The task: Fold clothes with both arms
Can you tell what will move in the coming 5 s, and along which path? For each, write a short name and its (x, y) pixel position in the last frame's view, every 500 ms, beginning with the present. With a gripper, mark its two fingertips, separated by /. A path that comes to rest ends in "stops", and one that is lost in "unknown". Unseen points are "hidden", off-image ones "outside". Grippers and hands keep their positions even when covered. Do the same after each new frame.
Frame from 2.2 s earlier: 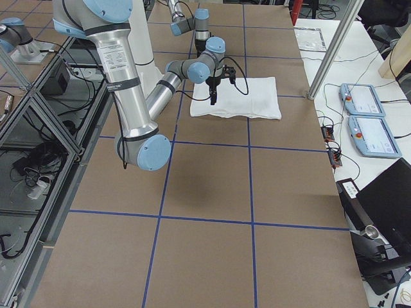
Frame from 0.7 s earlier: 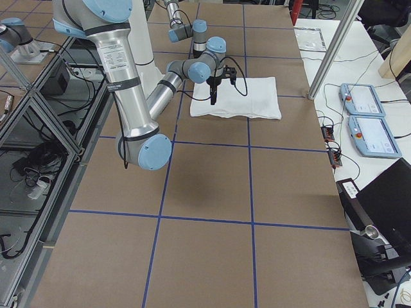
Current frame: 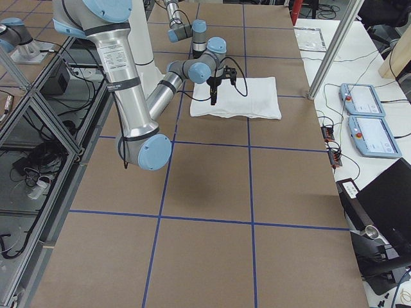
robot's right gripper: (212, 92)/(213, 105) (212, 92)/(211, 105) (204, 91)/(200, 103) (198, 99)/(190, 108) (199, 103)/(192, 112) (200, 104)/(192, 113) (199, 105)/(192, 113) (196, 106)/(189, 114) (196, 106)/(188, 114) (195, 106)/(189, 114) (195, 108)/(191, 112)

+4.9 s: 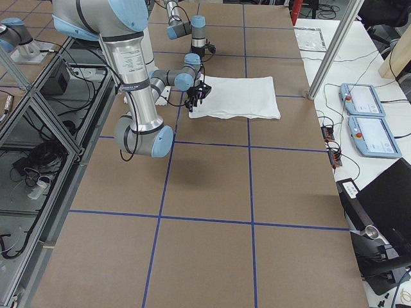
white cloth: (234, 98) (234, 98) (234, 97) (234, 96) (228, 95) (222, 93) (218, 91) (221, 89) (225, 87) stops
robot's left gripper: (198, 77)/(198, 77) (198, 77)/(198, 78) (198, 77)/(198, 77) (196, 73)/(197, 73) (181, 63)/(181, 63) (173, 59)/(174, 59) (196, 54)/(196, 54) (219, 56)/(219, 57) (226, 58)/(227, 58) (230, 60)/(231, 60) (232, 60)/(232, 60)
robot's right gripper: (195, 107)/(191, 112) (195, 108)/(193, 110) (197, 105)/(197, 106) (195, 99)/(195, 100) (179, 94)/(179, 94) (176, 86)/(176, 87) (203, 82)/(202, 83) (228, 82)/(227, 82) (237, 87)/(236, 87) stops

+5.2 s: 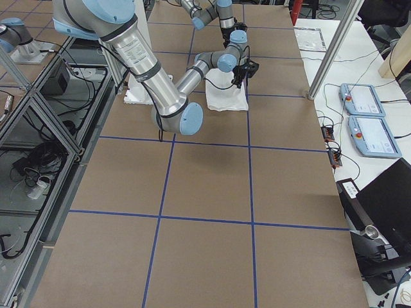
robot's left gripper: (232, 60)/(232, 60) (231, 59)/(233, 60) (233, 53)/(240, 55) (238, 44)/(244, 47) (244, 18)/(246, 23) outside/(245, 2) outside outside outside outside outside
robot's right gripper: (239, 88)/(239, 88) (241, 85)/(237, 90) (244, 84)/(236, 93) (253, 94)/(247, 105) (266, 123)/(266, 137) (259, 164)/(263, 183) (239, 193)/(245, 215) (229, 199)/(234, 222) (227, 195)/(228, 218) stops

